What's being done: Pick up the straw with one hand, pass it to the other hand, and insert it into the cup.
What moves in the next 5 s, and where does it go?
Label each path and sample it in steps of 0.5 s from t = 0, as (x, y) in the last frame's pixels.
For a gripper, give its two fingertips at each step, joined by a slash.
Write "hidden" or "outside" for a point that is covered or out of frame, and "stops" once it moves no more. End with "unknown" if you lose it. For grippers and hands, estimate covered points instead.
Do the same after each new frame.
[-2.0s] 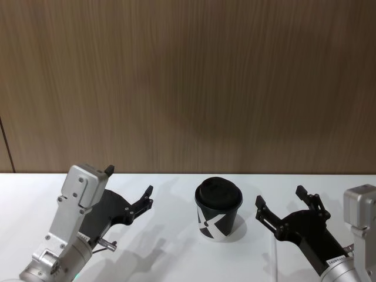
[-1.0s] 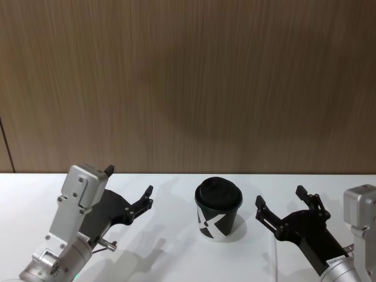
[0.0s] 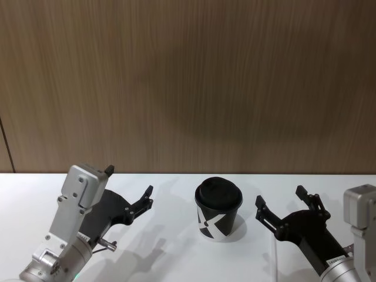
robot's right gripper: (260, 198)/(300, 187) (261, 204)/(300, 193) (263, 229)/(301, 215) (252, 253)/(288, 231) (249, 277)/(283, 250) outside/(287, 262) outside/(288, 269) outside/(288, 276) outside/(286, 281) outside outside

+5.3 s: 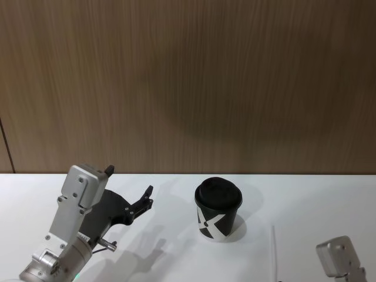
white plastic straw: (274, 259) (259, 258) (242, 257) (249, 254) (273, 232) (276, 203) (274, 173) (271, 143) (241, 129) (203, 124) (186, 122)
black lidded paper cup: (218, 207) (209, 210) (197, 213) stops
robot's right gripper: outside outside outside outside (293, 269)/(294, 268) (312, 238)/(314, 238) (315, 209)/(317, 208) (305, 186)/(306, 185) (284, 174)/(285, 173) (255, 170)/(256, 168) (244, 169)/(244, 167)

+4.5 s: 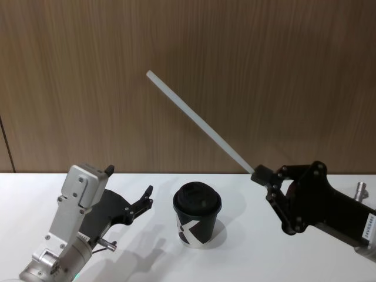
white plastic straw: (203, 124) (186, 122) (181, 122) (178, 122) stops
robot's left gripper: (112, 166)/(150, 187) (112, 166)/(150, 187) (110, 168)/(148, 187) (104, 163)/(140, 182) (101, 150)/(133, 170) (109, 139)/(135, 163) (124, 133)/(143, 162) (136, 124)/(150, 153) (151, 112)/(164, 139) (162, 100)/(173, 125) (166, 93)/(179, 113)
robot's right gripper: (255, 170)/(256, 168) (244, 169)/(244, 167) (240, 169)/(241, 167) stops

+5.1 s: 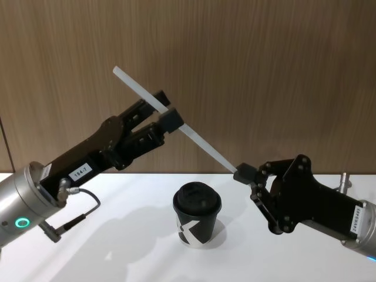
white plastic straw: (178, 122) (178, 120) (177, 120) (177, 122) (178, 125) (180, 128) (182, 137) (187, 146) (189, 152) (194, 160) (197, 165)
robot's left gripper: (166, 93)/(179, 111) (170, 94)/(177, 103) (170, 100)/(171, 102) (169, 100)/(169, 101) (169, 101)/(170, 102) (172, 106)/(173, 107) (179, 118)/(180, 119) (189, 131)/(190, 132) (191, 135)/(192, 136) (197, 141)/(198, 142) (199, 144)/(200, 145)
robot's right gripper: (239, 169)/(240, 167) (239, 169)/(240, 167) (239, 169)/(240, 167) (235, 172)/(239, 161) (227, 185)/(242, 147) (225, 198)/(247, 137) stops

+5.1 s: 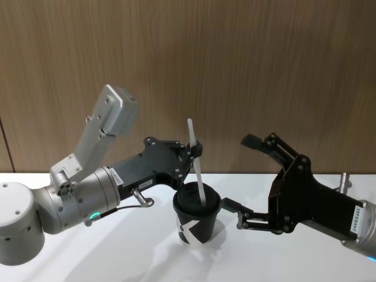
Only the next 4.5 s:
white plastic straw: (197, 166) (198, 172) (196, 183) (205, 198) (208, 202) stops
robot's left gripper: (199, 144)/(200, 146) (201, 146)/(202, 147) (201, 146)/(204, 149) (197, 139)/(212, 155) (190, 133)/(217, 162) (179, 127)/(209, 156) (170, 117)/(203, 147) (170, 114)/(203, 144) (171, 113)/(204, 142) (171, 112)/(205, 141)
robot's right gripper: (225, 198)/(247, 137) (225, 198)/(247, 137) (225, 198)/(247, 137) (225, 198)/(247, 137) (225, 182)/(250, 124) (229, 123)/(264, 81) (231, 98)/(269, 68) (227, 120)/(262, 90) (224, 138)/(256, 106) (223, 142)/(255, 111)

